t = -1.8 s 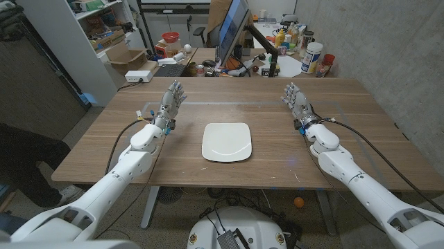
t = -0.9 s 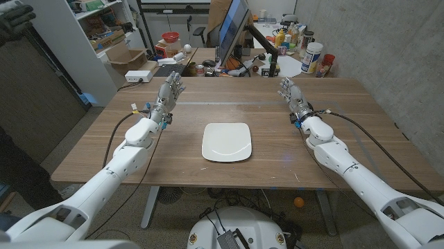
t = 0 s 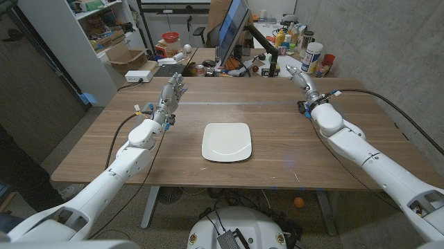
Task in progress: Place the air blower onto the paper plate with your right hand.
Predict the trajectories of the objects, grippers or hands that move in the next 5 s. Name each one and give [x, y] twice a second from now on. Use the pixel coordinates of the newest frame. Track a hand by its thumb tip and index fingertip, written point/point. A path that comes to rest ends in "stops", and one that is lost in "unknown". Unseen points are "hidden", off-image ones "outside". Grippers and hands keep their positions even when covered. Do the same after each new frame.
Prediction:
right robot hand: [290, 78]/[287, 66] [288, 68]/[286, 60] [289, 62]/[293, 57] [290, 60]/[302, 56] [291, 68]/[306, 61] [294, 78]/[309, 69] [297, 86]/[310, 75] [299, 92]/[311, 80] [301, 97]/[311, 86] [299, 101]/[310, 91] [298, 104]/[308, 94]
gloved human hand: outside outside outside [27, 7]/[34, 1] [39, 17]/[48, 9] [46, 28]/[56, 19] [53, 37]/[64, 29] [58, 46]/[69, 38] [63, 53]/[74, 45] [67, 57]/[78, 50] [68, 62]/[79, 56]

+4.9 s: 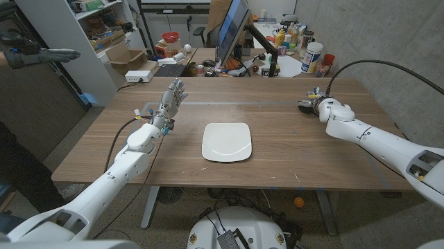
black rubber air blower: [307, 109] [310, 109] [313, 109] [313, 107] [311, 101] [306, 96] [300, 92] [293, 90] [282, 91] [270, 94] [259, 97]
right robot hand: [298, 104]/[308, 93] [301, 106]/[309, 97] [305, 109]/[308, 102] [308, 108]/[308, 101] [307, 102]/[307, 95] [303, 97]/[302, 90] [298, 93]/[296, 86] [291, 92]/[289, 84] [280, 92]/[277, 85] [269, 95]/[264, 87] [258, 100]/[251, 91]
gloved human hand: [69, 60]/[80, 55] [66, 67]/[78, 61] [60, 70]/[67, 65] [54, 65]/[58, 61] [46, 57]/[51, 52] [35, 49]/[41, 43] [25, 40]/[31, 35] [16, 35]/[21, 28] outside outside outside

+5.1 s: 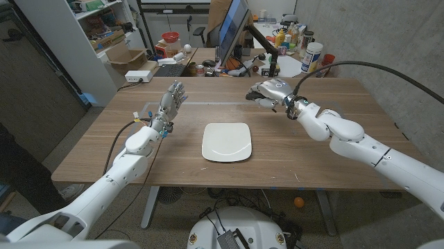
black rubber air blower: [257, 98] [246, 101] [234, 107] [227, 113] [224, 119] [224, 124] [224, 129] [226, 132] [227, 134] [228, 135] [229, 137]
right robot hand: [256, 101]/[249, 92] [244, 104]/[237, 95] [233, 109]/[224, 102] [225, 115]/[217, 108] [222, 121]/[214, 114] [221, 126]/[213, 120] [222, 131]/[214, 124] [224, 135]/[216, 128] [225, 137]/[218, 130] [222, 142]/[219, 131] [219, 146]/[218, 133]

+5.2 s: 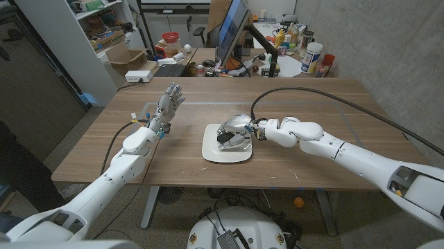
right robot hand: [219, 147]/[217, 133] [218, 145]/[218, 132] [217, 141]/[217, 127] [216, 134]/[216, 120] [216, 127]/[215, 113] [216, 120]/[215, 105] [216, 114]/[216, 98] [218, 107]/[219, 91] [221, 99]/[222, 82] [223, 91]/[223, 73] [225, 85]/[227, 67]

